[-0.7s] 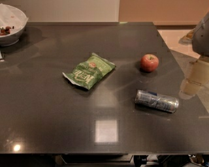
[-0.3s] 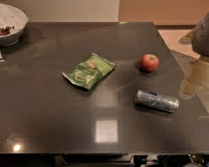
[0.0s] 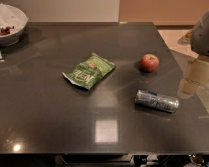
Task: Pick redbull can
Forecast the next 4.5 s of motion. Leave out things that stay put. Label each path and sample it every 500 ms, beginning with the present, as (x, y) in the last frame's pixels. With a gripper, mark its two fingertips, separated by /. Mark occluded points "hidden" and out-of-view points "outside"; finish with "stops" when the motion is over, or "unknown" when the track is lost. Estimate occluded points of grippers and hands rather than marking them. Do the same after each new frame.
Red Bull can: (157, 101) (157, 101) (157, 101) (157, 101) (157, 101) (156, 104) (155, 100) (153, 94) (152, 87) (151, 74)
robot gripper: (184, 96)/(180, 42) (177, 105)/(173, 52) (173, 117)/(168, 64) (171, 126)/(165, 76) (168, 128)/(162, 81) (163, 121)/(160, 93) (160, 113)/(159, 93) (159, 104)/(157, 86) (157, 95)/(155, 79) (156, 83)/(153, 64)

